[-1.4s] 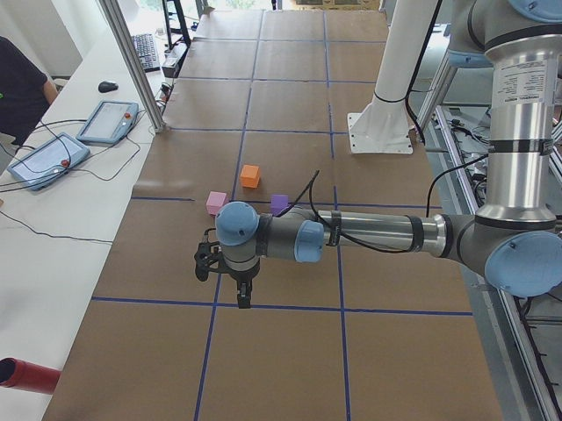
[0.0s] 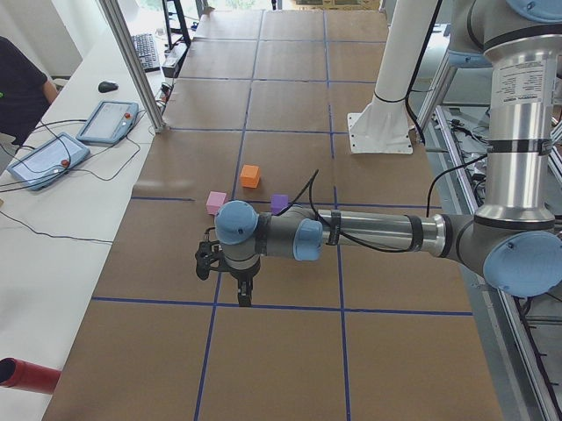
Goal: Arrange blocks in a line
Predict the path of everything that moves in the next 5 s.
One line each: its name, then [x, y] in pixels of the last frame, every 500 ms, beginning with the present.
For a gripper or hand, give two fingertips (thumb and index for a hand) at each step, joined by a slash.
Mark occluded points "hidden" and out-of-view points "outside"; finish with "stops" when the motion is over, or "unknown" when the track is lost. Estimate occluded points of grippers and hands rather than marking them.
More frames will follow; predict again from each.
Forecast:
robot's left gripper: [244, 295]/[246, 264] [234, 256]/[242, 229] [240, 202]/[246, 180] [250, 176]/[256, 157] [248, 176]/[252, 158] [246, 179]/[249, 161] [249, 180]/[252, 163] [251, 183]/[254, 166] [250, 185]/[253, 168] [251, 185]/[254, 170] [245, 174]/[247, 162]

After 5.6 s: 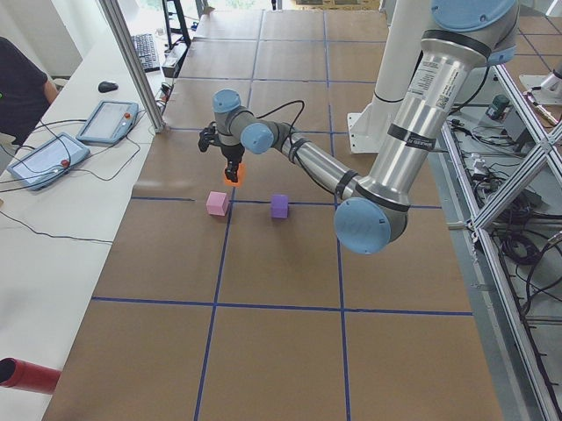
orange cube: [234, 175] [240, 191] [241, 202] [243, 206] [246, 205] stops
person's hand with wristwatch: outside outside outside [17, 110]/[19, 117] [1, 93]/[0, 103] [2, 93]/[0, 101] stops
robot's left gripper: [235, 183]/[239, 172] [243, 204]/[246, 192] [242, 213]/[245, 201] [244, 213]/[247, 201] [248, 212]/[250, 200] [249, 212]/[252, 200] [250, 213]/[252, 201] [251, 213]/[253, 201] [250, 215]/[254, 196] [248, 212]/[252, 193] [245, 206]/[249, 187]

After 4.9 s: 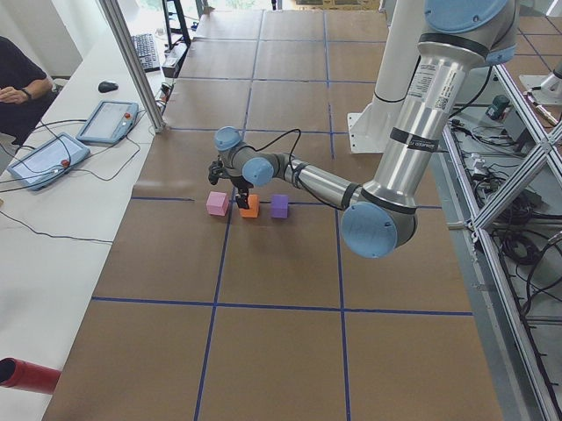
robot's left gripper: [246, 208]/[250, 188] [240, 200]/[244, 181] [235, 203]/[238, 182] [232, 231]/[237, 207] [231, 257]/[241, 231] [227, 288]/[239, 260] [225, 296]/[237, 265] [226, 298]/[236, 267] stops

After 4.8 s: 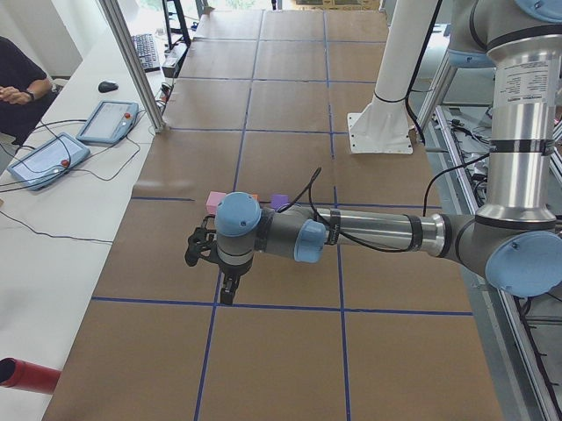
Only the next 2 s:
robot's left gripper: [229, 298]/[238, 267] [231, 300]/[239, 268] [239, 306]/[246, 274] [251, 305]/[256, 272] [254, 303]/[259, 270]

